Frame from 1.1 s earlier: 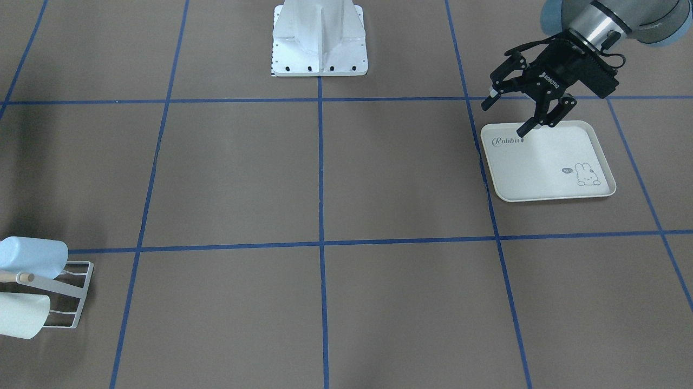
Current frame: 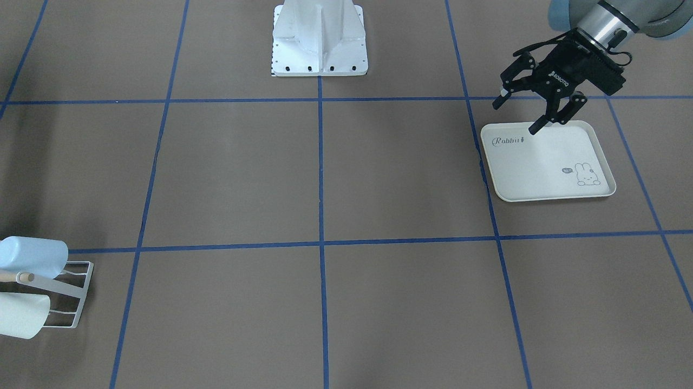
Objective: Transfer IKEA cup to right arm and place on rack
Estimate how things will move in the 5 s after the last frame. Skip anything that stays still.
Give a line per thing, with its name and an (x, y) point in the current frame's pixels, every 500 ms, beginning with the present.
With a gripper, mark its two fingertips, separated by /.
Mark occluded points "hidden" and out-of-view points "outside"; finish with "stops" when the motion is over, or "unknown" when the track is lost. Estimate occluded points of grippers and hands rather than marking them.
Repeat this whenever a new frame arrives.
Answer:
robot's left gripper: (529, 132)/(496, 109) (610, 148)/(567, 131) outside/(652, 129) outside outside outside outside outside outside stops

